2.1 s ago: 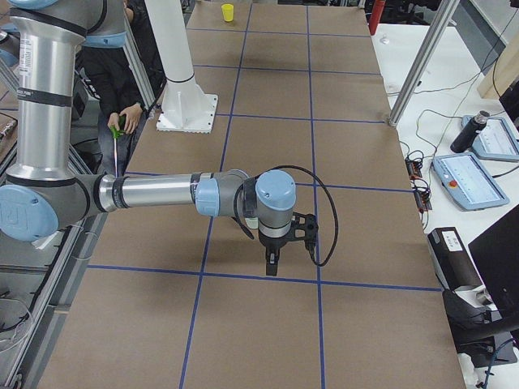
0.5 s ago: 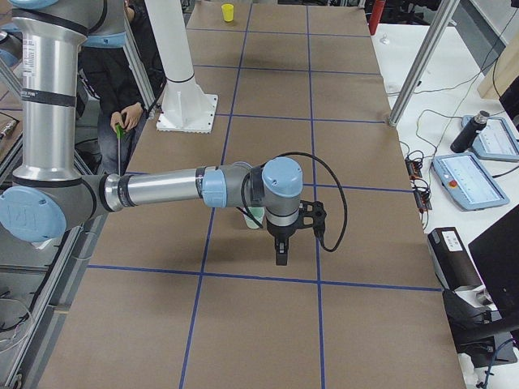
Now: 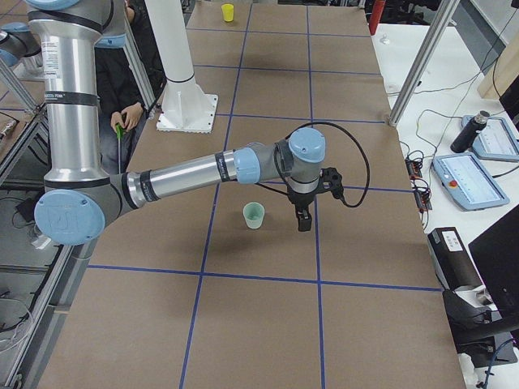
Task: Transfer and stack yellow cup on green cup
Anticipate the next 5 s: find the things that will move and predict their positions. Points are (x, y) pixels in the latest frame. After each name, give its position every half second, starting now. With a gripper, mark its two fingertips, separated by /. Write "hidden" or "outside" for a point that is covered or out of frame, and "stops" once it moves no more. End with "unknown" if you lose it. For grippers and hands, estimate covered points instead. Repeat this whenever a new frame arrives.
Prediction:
robot's left gripper: outside outside/(307, 4) outside/(296, 2) outside/(279, 0) (255, 3)/(269, 8) (245, 7)/(259, 11) (238, 13)/(252, 15) (232, 11)/(246, 12) (230, 9)/(243, 10) stops
robot's right gripper: (295, 203)/(301, 228) (298, 180)/(308, 201) (298, 151)/(309, 169) (296, 138)/(307, 155) (296, 135)/(307, 151) (296, 135)/(307, 151) (295, 135)/(306, 151) (295, 134)/(306, 150) (293, 133)/(305, 148) stops

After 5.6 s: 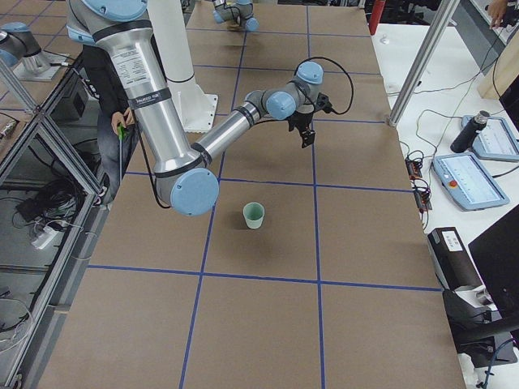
robot's left gripper: (226, 9)/(237, 8) (224, 9)/(235, 8) (222, 6)/(233, 5) (220, 4)/(231, 3) (220, 4)/(231, 3) (220, 4)/(231, 3) (221, 4)/(229, 3) outside outside outside outside

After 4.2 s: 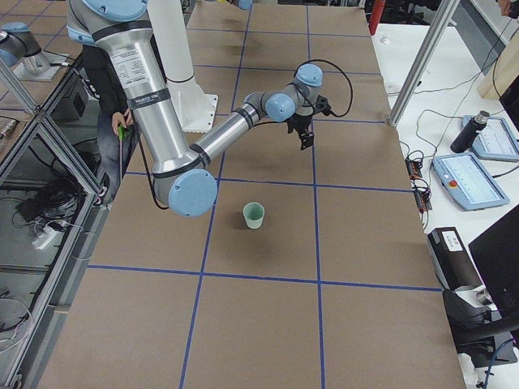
yellow cup: hidden hidden hidden hidden (302, 20) (311, 32) (312, 44) (305, 55) (296, 64) (287, 74) (285, 77)
robot's left gripper: outside outside outside (286, 2)/(295, 7) (305, 11)/(312, 17) (316, 21)/(322, 28) (316, 42)/(318, 48) (311, 52)/(308, 57) (301, 67)/(296, 70) (296, 77)/(287, 79) (293, 82)/(283, 83)
robot's right gripper: (290, 132)/(302, 148) (290, 134)/(302, 149) (291, 134)/(303, 149) (296, 135)/(308, 150) (300, 135)/(311, 151) (305, 138)/(315, 155) (305, 141)/(314, 158) (305, 141)/(313, 158) (303, 136)/(311, 153) (301, 126)/(310, 143) (306, 110)/(314, 128)

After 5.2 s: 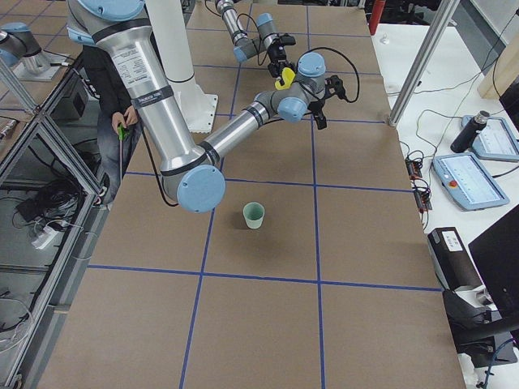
robot's left gripper: (293, 82)/(283, 83) (293, 82)/(283, 83) (295, 79)/(284, 79) (296, 75)/(285, 75) (290, 78)/(278, 76) (288, 82)/(277, 81) (288, 85)/(276, 83) (285, 87)/(273, 85) (283, 90)/(271, 88) stops
robot's right gripper: (312, 109)/(321, 126) (317, 98)/(323, 117) (308, 86)/(310, 106) (300, 77)/(301, 97) (292, 79)/(293, 99) (287, 79)/(287, 99) (284, 80)/(284, 99) (283, 82)/(283, 100) (283, 84)/(282, 99) (282, 86)/(281, 97) (282, 89)/(281, 97)

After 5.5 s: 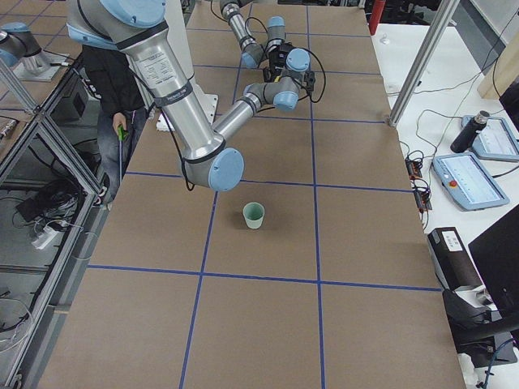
yellow cup: (280, 82) (280, 82) (280, 82) (280, 83) (280, 84) (281, 85) (281, 87) hidden hidden hidden (319, 137)
robot's left gripper: (284, 92)/(272, 91) (284, 93)/(272, 91) (284, 93)/(271, 91) (283, 93)/(272, 91) (285, 92)/(269, 89) (285, 92)/(269, 89) (284, 91)/(269, 87) (283, 89)/(268, 85) (287, 87)/(272, 84) (309, 76)/(297, 77) (329, 59)/(321, 64)
robot's right gripper: (281, 91)/(281, 97) (281, 92)/(281, 96) (281, 93)/(281, 96) (281, 94)/(281, 95) (281, 94)/(281, 95) (281, 94)/(281, 95) (282, 97)/(282, 98) (283, 102)/(283, 103) (291, 112)/(291, 113) (307, 114)/(307, 115) (325, 129)/(325, 130)

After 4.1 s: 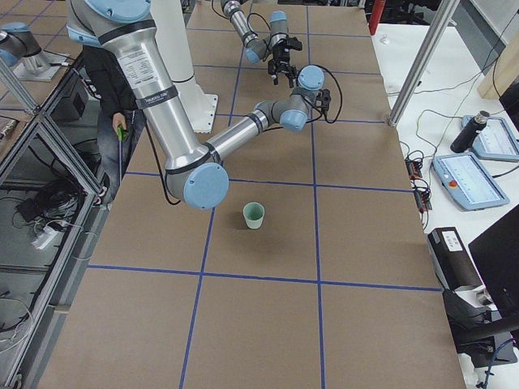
yellow cup: hidden hidden (319, 137) (308, 153) (294, 173) (283, 187) (277, 192) (270, 196) (266, 198) (264, 201) (262, 202)
robot's left gripper: (290, 86)/(276, 83) (314, 73)/(303, 74) (331, 56)/(325, 62) (340, 41)/(338, 50) (341, 29)/(339, 39) (341, 20)/(338, 31) stops
robot's right gripper: (294, 113)/(294, 114) (311, 116)/(311, 116) (327, 134)/(327, 135) (317, 166)/(317, 167) (302, 184)/(302, 185) (290, 186)/(291, 187) (283, 194)/(283, 195) (275, 196)/(275, 197) (270, 201)/(271, 202) (269, 204)/(269, 205) (267, 205)/(267, 206)

